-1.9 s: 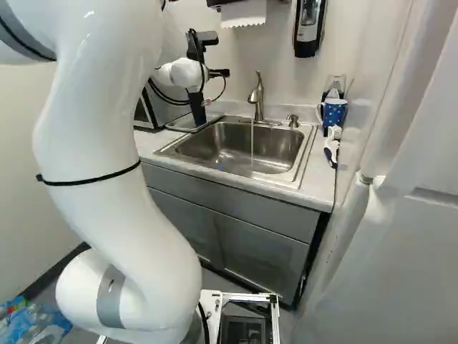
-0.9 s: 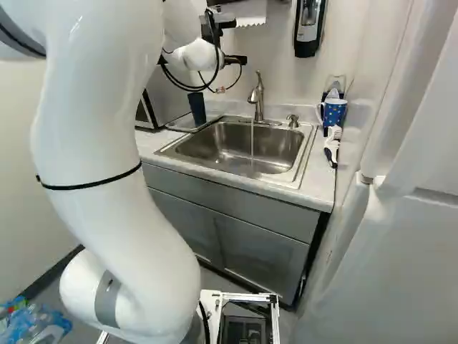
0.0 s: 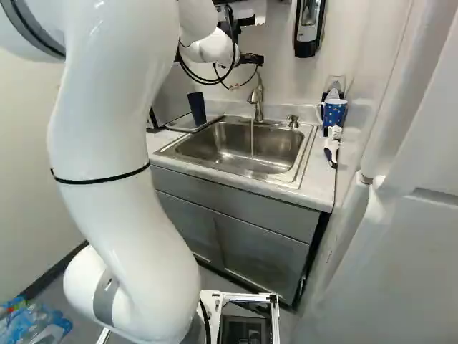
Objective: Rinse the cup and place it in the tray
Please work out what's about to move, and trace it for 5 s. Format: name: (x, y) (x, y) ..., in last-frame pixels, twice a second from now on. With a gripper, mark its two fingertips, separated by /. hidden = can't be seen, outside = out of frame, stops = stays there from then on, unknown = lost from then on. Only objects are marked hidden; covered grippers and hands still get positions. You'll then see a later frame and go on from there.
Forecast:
black robot gripper: (263, 61)/(234, 59) (260, 66)/(232, 64) (260, 67)/(232, 66) (260, 69)/(231, 67) (260, 69)/(231, 68) (260, 70)/(230, 69) (262, 72)/(231, 71) (269, 74)/(236, 74) (276, 78)/(240, 78) (276, 91)/(240, 90) (274, 107)/(236, 104)

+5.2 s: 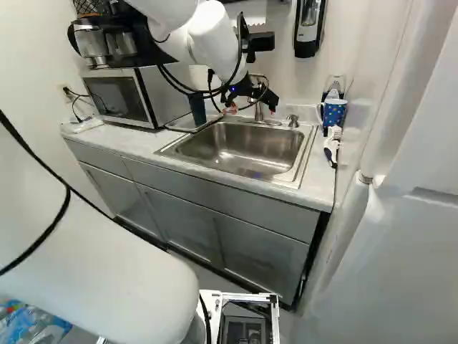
metal faucet handle: (258, 82) (258, 82) (258, 82) (260, 81) (267, 80) (271, 79) (263, 78) (250, 77) hidden hidden hidden
black robot gripper: (273, 113)/(235, 110) (266, 125)/(229, 122) stops

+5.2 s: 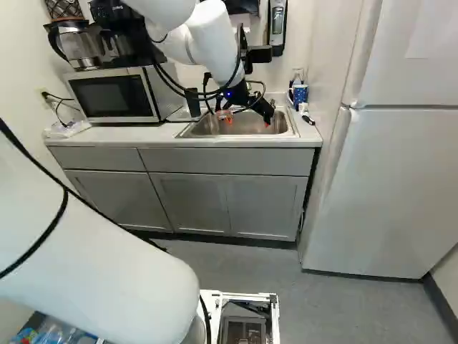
black robot gripper: (266, 127)/(230, 124) (266, 128)/(230, 124) (263, 131)/(227, 128) (260, 135)/(224, 132) (255, 141)/(219, 138) (247, 148)/(212, 145) (240, 155)/(205, 153) (234, 161)/(199, 159) (230, 165)/(195, 164) stops

